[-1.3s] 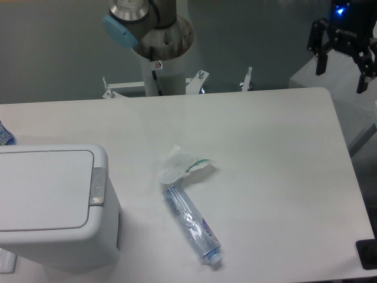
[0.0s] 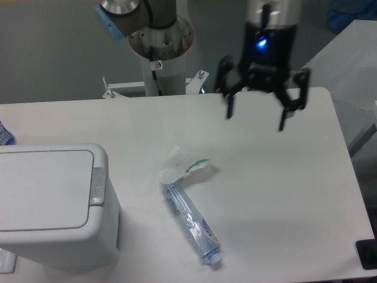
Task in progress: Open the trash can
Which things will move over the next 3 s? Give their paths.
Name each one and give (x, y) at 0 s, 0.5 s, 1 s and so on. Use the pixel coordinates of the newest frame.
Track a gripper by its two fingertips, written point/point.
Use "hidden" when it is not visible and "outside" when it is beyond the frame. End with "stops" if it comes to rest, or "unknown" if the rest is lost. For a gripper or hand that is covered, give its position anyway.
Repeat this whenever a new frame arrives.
gripper: (280, 127)/(230, 117) (210, 158)/(159, 155) (172, 171)/(123, 166) (156, 184)/(109, 179) (149, 190)/(102, 185) stops

